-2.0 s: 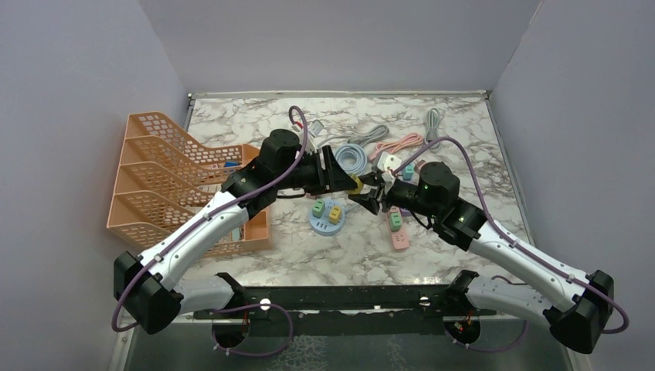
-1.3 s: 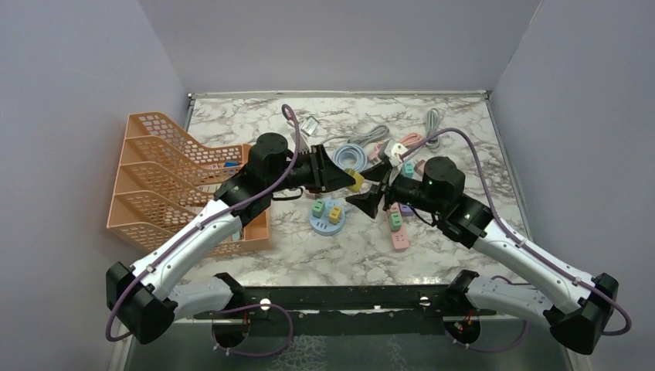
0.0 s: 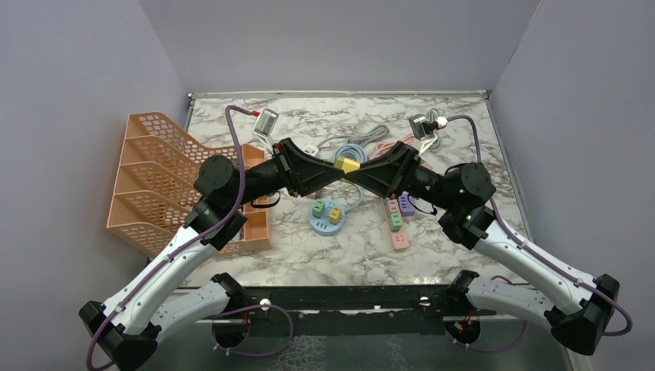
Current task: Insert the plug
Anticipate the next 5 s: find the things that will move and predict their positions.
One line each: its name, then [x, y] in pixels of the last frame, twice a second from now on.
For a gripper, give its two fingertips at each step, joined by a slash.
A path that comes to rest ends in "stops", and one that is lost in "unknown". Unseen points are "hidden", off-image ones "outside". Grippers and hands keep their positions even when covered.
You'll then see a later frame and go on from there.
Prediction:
yellow plug adapter: [348, 166] [343, 164] [386, 186] [396, 213] [398, 228] [400, 238] stops
robot's left gripper: [343, 167]/[344, 170] [339, 168]/[341, 171] [293, 182]/[313, 186] [277, 192]/[299, 197] [281, 185]/[302, 189] stops
robot's right gripper: [347, 172]/[346, 169] [342, 171]/[342, 169] [383, 186]/[389, 186] [408, 235]/[416, 235] [400, 236]/[408, 235] [397, 238]/[405, 235] [397, 236]/[405, 234] [400, 233]/[408, 232] [398, 236]/[405, 234] stops

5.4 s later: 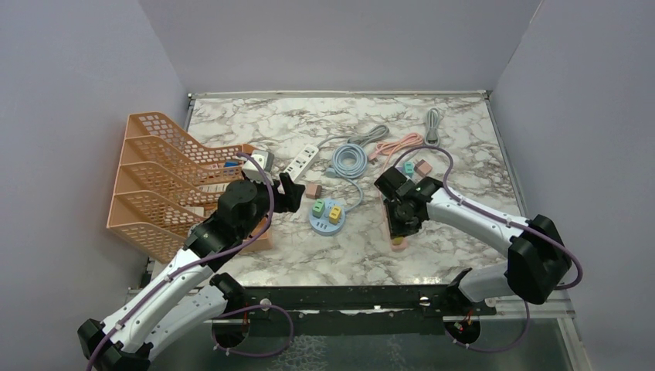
pink plug adapter: [423, 167] [423, 167] [423, 167] hidden [423, 167] [422, 167] hidden [377, 161] [351, 174] stops
robot's left gripper: [281, 181]/[303, 185] [281, 181]/[303, 185] [283, 182]/[306, 187] [295, 175]/[318, 180] [315, 153]/[339, 159] [320, 152]/[343, 159] [322, 152]/[344, 159] [319, 164]/[340, 170] [322, 167]/[342, 172] [331, 171]/[343, 173] [342, 176]/[347, 177]
robot's right gripper: [392, 236]/[400, 236] [393, 239]/[401, 238] [381, 208]/[404, 210] [411, 164]/[430, 171] [415, 158]/[433, 168] [415, 163]/[427, 169] [420, 152]/[433, 159] [378, 162]/[391, 165] [349, 177]/[361, 173] [341, 182]/[349, 173] [341, 185]/[349, 174]

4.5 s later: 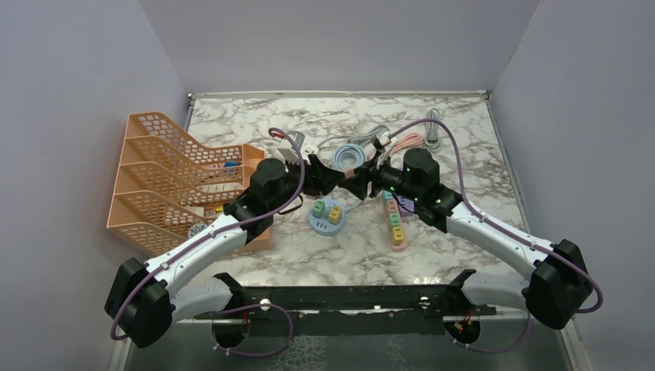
pink plug adapter: [349, 174] [350, 176] [348, 180] [356, 186] [359, 199] [361, 195] [369, 173] hidden [412, 188] stops
robot's left gripper: [331, 171]/[343, 173] [342, 176]/[347, 177] [340, 176]/[346, 178] [349, 180]/[352, 185] [356, 193]/[356, 201] [356, 194]/[355, 202] [341, 171]/[351, 183] [303, 180]/[322, 185] stops
robot's right gripper: [341, 182]/[349, 173] [341, 185]/[349, 174] [346, 191]/[361, 169] [374, 201]/[387, 178] [367, 211]/[373, 188] [354, 206]/[354, 198] [359, 182]/[364, 177] [407, 174]/[416, 173] [409, 189]/[417, 188] stops

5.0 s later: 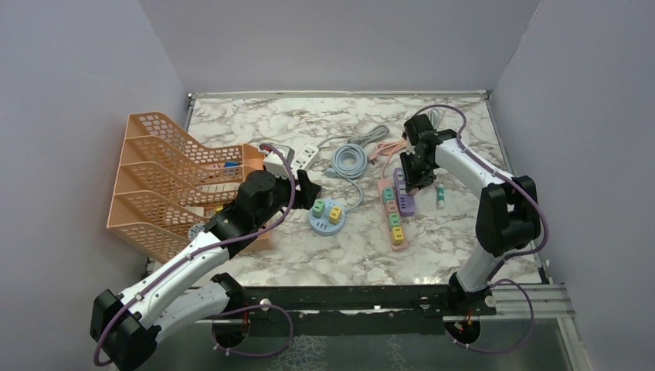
robot's right gripper: [409, 190]/[417, 189] [409, 189]/[416, 188] [409, 184]/[416, 182] [408, 187]/[416, 186] [408, 188]/[416, 187] [409, 189]/[417, 188] [405, 190]/[412, 190] [402, 186]/[417, 186] [402, 166]/[419, 167] [388, 170]/[403, 171] [383, 179]/[396, 179]

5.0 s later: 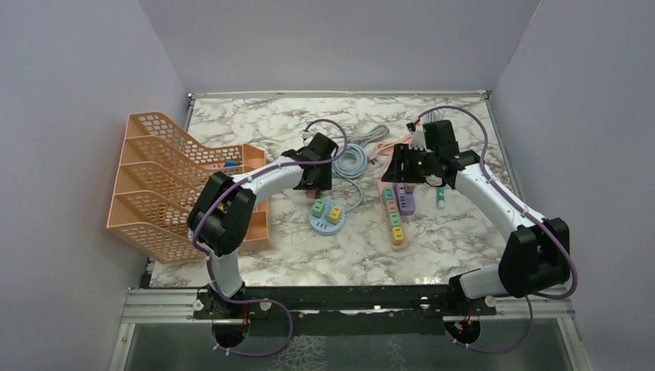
brownish pink plug adapter: [313, 191] [313, 192] hidden hidden hidden hidden [355, 175] [353, 180] [350, 185] stops
robot's left gripper: [305, 187]/[324, 187] [308, 189]/[322, 189] [329, 168]/[342, 170] [350, 174]/[359, 183] [358, 175]/[365, 187] [357, 176]/[365, 188] [332, 152]/[352, 175] [340, 173]/[348, 184] [349, 190]/[352, 195] [346, 185]/[348, 192] [345, 183]/[349, 193]
robot's right gripper: [383, 179]/[396, 179] [380, 173]/[391, 174] [363, 165]/[372, 165] [354, 166]/[361, 169] [352, 176]/[358, 178] [355, 183]/[358, 184] [354, 171]/[355, 168] [354, 185]/[351, 180] [352, 193]/[349, 187] [355, 199]/[351, 184] [352, 195]/[350, 188]

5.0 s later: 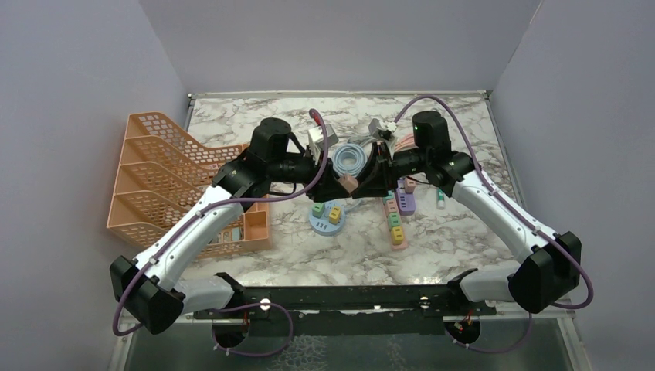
brownish pink plug adapter: [348, 184] [347, 183] [336, 175] [313, 159] hidden hidden hidden hidden hidden hidden hidden
robot's left gripper: [345, 183]/[349, 193] [348, 187]/[351, 193] [336, 174]/[340, 180] [304, 165]/[309, 168] [299, 154]/[304, 157] [298, 159]/[303, 162] [298, 159]/[303, 162] [299, 161]/[304, 164] [303, 152]/[308, 155] [303, 152]/[307, 155] [298, 168]/[302, 171]
robot's right gripper: [352, 195]/[350, 188] [350, 198]/[348, 191] [351, 196]/[354, 179] [362, 175]/[375, 160] [367, 167]/[382, 155] [378, 166]/[395, 156] stops

